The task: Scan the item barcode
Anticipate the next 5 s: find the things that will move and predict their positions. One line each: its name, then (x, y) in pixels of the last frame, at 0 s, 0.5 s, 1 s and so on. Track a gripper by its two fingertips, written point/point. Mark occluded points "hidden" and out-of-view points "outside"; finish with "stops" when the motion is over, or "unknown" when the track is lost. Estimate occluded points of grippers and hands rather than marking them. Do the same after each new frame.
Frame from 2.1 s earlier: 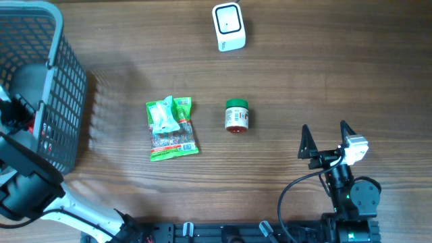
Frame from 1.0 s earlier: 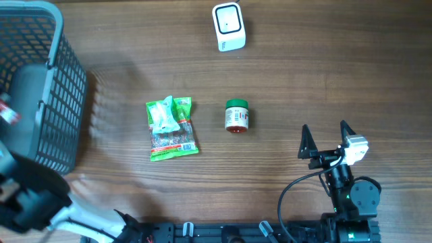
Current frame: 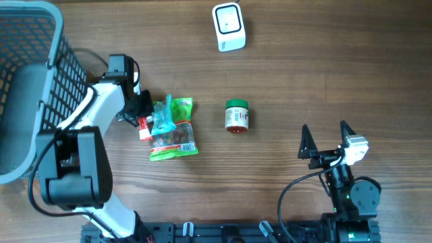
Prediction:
small teal packet: (163, 117) (173, 117) (177, 118) (180, 120) (175, 117) stops
robot's left gripper: (142, 114)/(148, 112) (134, 110)/(163, 102) (159, 95)/(165, 93) (179, 127)/(179, 127) (174, 61)/(175, 61) (115, 59)/(147, 46) stops
robot's right gripper: (305, 126)/(340, 121) (305, 126)/(339, 121) (308, 124)/(343, 121) (307, 125)/(341, 123) (323, 86)/(365, 85) (268, 53)/(297, 59) (227, 85)/(254, 85) (224, 102)/(248, 101) (223, 102)/(246, 100) (223, 102)/(246, 97) (220, 111)/(242, 104)

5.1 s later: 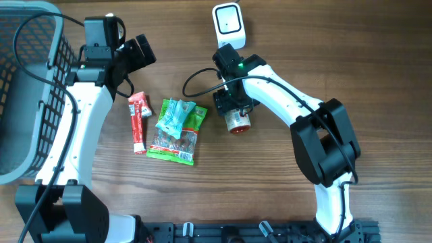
jar with green lid: (236, 117) (240, 111) (244, 106) (250, 103) (254, 112) (256, 115) stops
robot's right gripper: (222, 110)/(244, 104) (224, 108)/(242, 101) (235, 83)/(258, 77) (243, 89)/(264, 86) (246, 100)/(269, 97) (245, 91)/(279, 84) (242, 110)/(271, 102) (243, 117)/(268, 109) (242, 120)/(269, 113) (241, 120)/(269, 113) (246, 120)/(267, 115)

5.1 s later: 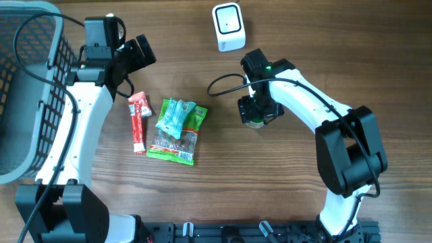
jar with green lid: (257, 115) (257, 109) hidden hidden hidden hidden hidden hidden (302, 60) (303, 77) (303, 99)
robot's right gripper: (245, 119)/(266, 115) (246, 120)/(266, 116) (245, 83)/(267, 78) (236, 41)/(260, 36) (206, 2)/outside outside outside outside/(230, 1) (284, 48)/(304, 55) (290, 98)/(310, 102) (290, 98)/(316, 103)

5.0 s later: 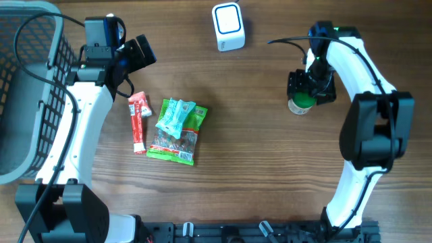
small teal packet: (175, 117) (175, 117) (174, 117) (173, 116) (173, 114) (211, 115) (229, 116) (232, 116) (232, 116) (228, 117) (227, 117)
robot's left gripper: (116, 61)/(147, 48) (116, 61)/(147, 48) (116, 61)/(147, 48) (116, 61)/(147, 48) (116, 61)/(147, 48) (116, 61)/(147, 48) (115, 55)/(147, 42) (187, 75)/(187, 75) (228, 112)/(228, 112) (227, 121)/(227, 121) (210, 136)/(210, 136)
robot's right gripper: (290, 98)/(316, 103) (243, 64)/(273, 62) (180, 107)/(197, 108) (177, 117)/(189, 120) (179, 114)/(180, 115) (229, 108)/(229, 108) (232, 115)/(244, 117) (248, 92)/(248, 92) (237, 97)/(237, 97) (230, 106)/(230, 106) (232, 106)/(232, 106)

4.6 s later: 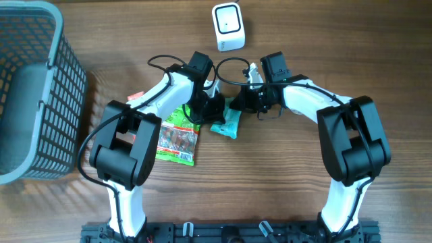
small teal packet: (227, 117) (227, 117) (227, 116) (226, 118) (228, 120) (231, 122) (233, 124) (235, 124) (244, 124) (246, 123) (242, 120)
robot's left gripper: (224, 122)/(224, 122) (205, 137)/(205, 137) (216, 107)/(216, 107) (223, 103)/(223, 103) (232, 92)/(232, 92) (230, 102)/(230, 102) (215, 78)/(215, 78) (224, 108)/(224, 108) (233, 128)/(233, 128) (210, 85)/(211, 85) (152, 66)/(170, 56)
robot's right gripper: (231, 107)/(231, 107) (234, 105)/(234, 105) (230, 102)/(230, 102) (226, 124)/(226, 124) (228, 126)/(228, 126) (234, 135)/(234, 135) (237, 130)/(238, 130) (259, 120)/(259, 120) (251, 109)/(253, 109) (241, 119)/(253, 115) (242, 130)/(254, 123)

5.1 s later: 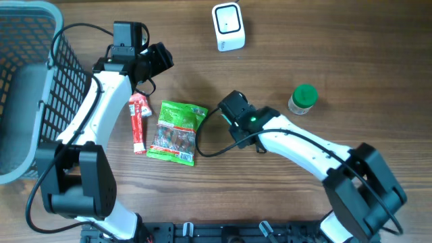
small teal packet: (242, 119) hidden hidden (237, 92) (227, 49) (217, 7) (223, 15) (228, 23) (231, 13) (262, 43) (289, 85)
robot's left gripper: (150, 67)/(169, 56) (147, 67)/(169, 55) (146, 69)/(169, 56) (146, 65)/(170, 53) (113, 38)/(142, 24) (114, 51)/(142, 37) stops
robot's right gripper: (243, 132)/(254, 125) (239, 132)/(251, 126) (236, 134)/(249, 127) (245, 128)/(246, 128) (242, 76)/(244, 76) (212, 5)/(213, 5) (227, 19)/(227, 20) (226, 30)/(227, 31) (227, 13)/(227, 14) (275, 49)/(277, 49) (285, 94)/(287, 95)

